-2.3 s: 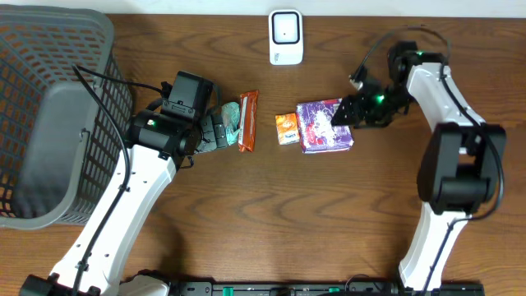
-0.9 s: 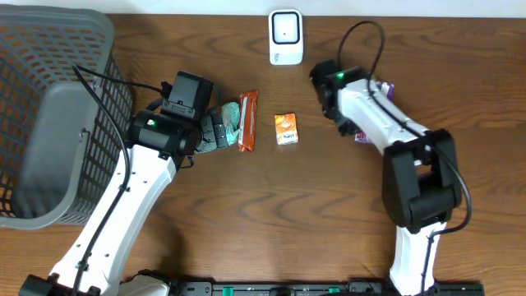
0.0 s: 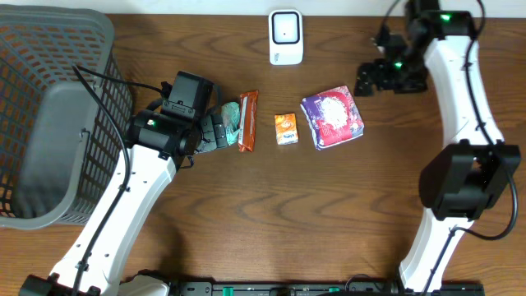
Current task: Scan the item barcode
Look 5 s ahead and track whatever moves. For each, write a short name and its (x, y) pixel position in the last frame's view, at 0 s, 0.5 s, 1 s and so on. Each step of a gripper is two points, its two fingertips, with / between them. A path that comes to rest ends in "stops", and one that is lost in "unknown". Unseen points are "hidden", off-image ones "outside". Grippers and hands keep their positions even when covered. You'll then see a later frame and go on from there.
purple and red packet: (332, 118) (327, 111) (318, 101) (289, 31) (333, 32) (395, 50) (457, 67) stops
robot's right gripper: (354, 93)/(390, 91) (337, 123)/(347, 126) (330, 101)/(330, 101) (300, 14)/(300, 15) (369, 33)/(370, 33) (432, 34)/(448, 62) (356, 44)/(375, 59) (275, 121)/(298, 119) (278, 127)/(294, 126) (276, 130)/(276, 130) (302, 117)/(302, 117)

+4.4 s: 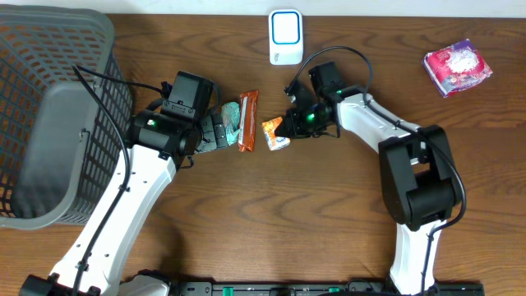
small orange pack: (275, 133) (287, 125) (299, 117) (311, 105) (313, 100) (306, 81) (305, 35) hidden (421, 75) (410, 77) (404, 78)
robot's right gripper: (278, 133)/(278, 133) (303, 113)/(303, 113) (308, 121)/(308, 121) (312, 105)/(312, 105) (315, 99)/(315, 99) (313, 101)/(313, 101) (292, 6)/(292, 6) (290, 21)/(290, 21) (410, 55)/(418, 53) (374, 71)/(413, 65) (283, 85)/(317, 74)

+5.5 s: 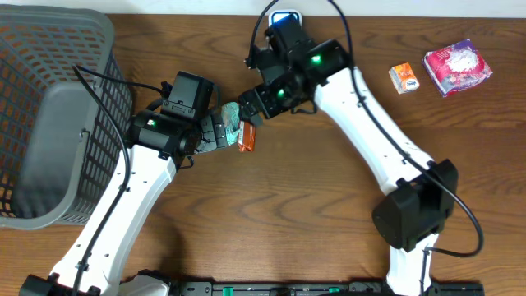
red-orange snack bar: (247, 121) (247, 121) (247, 121) (247, 121) (248, 122) (251, 124) (261, 125) (301, 121) (334, 122) stops
robot's right gripper: (240, 119)/(274, 104) (223, 142)/(257, 128) (244, 112)/(281, 105) (242, 115)/(267, 116) (240, 123)/(263, 123) (246, 128)/(264, 128) (251, 129)/(253, 129) (323, 104)/(323, 104) (325, 126)/(336, 123) (313, 96)/(335, 97) (352, 119)/(352, 119)

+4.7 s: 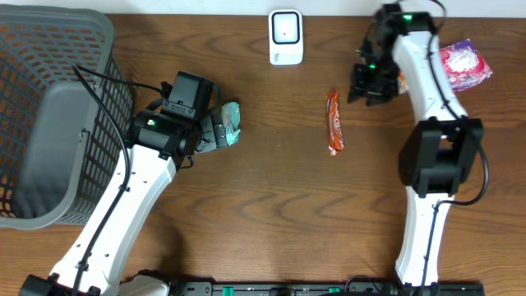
red-orange snack bar: (334, 122) (330, 124) (327, 125) (325, 125) (317, 122) (313, 121) (313, 121) (313, 121) (309, 121) (302, 93) (297, 44)
robot's right gripper: (350, 101)/(365, 104) (339, 125)/(339, 125) (331, 128)/(331, 128) (325, 118)/(325, 118) (303, 122)/(303, 122) (316, 93)/(338, 94) (332, 102)/(368, 106) (323, 105)/(358, 110) (299, 122)/(325, 126) (304, 114)/(304, 114) (289, 23)/(289, 23)

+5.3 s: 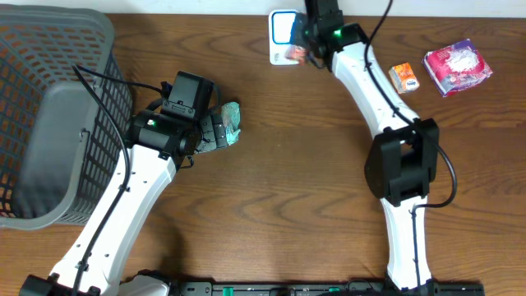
red-orange snack bar: (299, 35) (415, 77) (431, 86) stops
mint green packet: (225, 126) (225, 126) (225, 126) (225, 126) (225, 126) (245, 127) (264, 128) stops
robot's right gripper: (307, 30)/(307, 30) (412, 65)/(426, 65) (361, 67)/(400, 67) (236, 101)/(268, 102) (224, 127)/(244, 128) (242, 134)/(244, 134) (269, 133)/(287, 134) (267, 116)/(301, 115) (267, 114)/(303, 113) (265, 108)/(300, 106) (260, 116)/(285, 110)

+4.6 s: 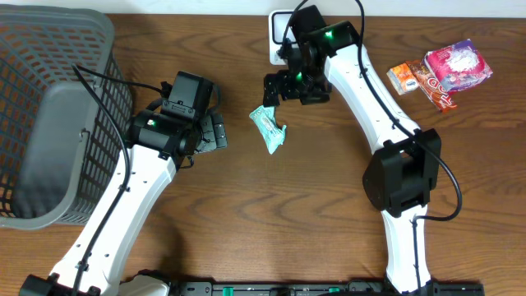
mint green packet: (268, 128) (268, 128) (270, 130) (283, 93) (289, 52) (295, 22) (331, 20) (390, 55) (425, 88) (422, 93) (422, 93)
robot's right gripper: (265, 104)/(300, 103) (257, 122)/(282, 114) (268, 135)/(276, 130) (281, 99)/(282, 99) (288, 64)/(288, 64) (297, 13)/(298, 13) (303, 34)/(304, 34) (420, 58)/(422, 59) (406, 58)/(447, 69) (391, 72)/(441, 86) (364, 157)/(409, 168)

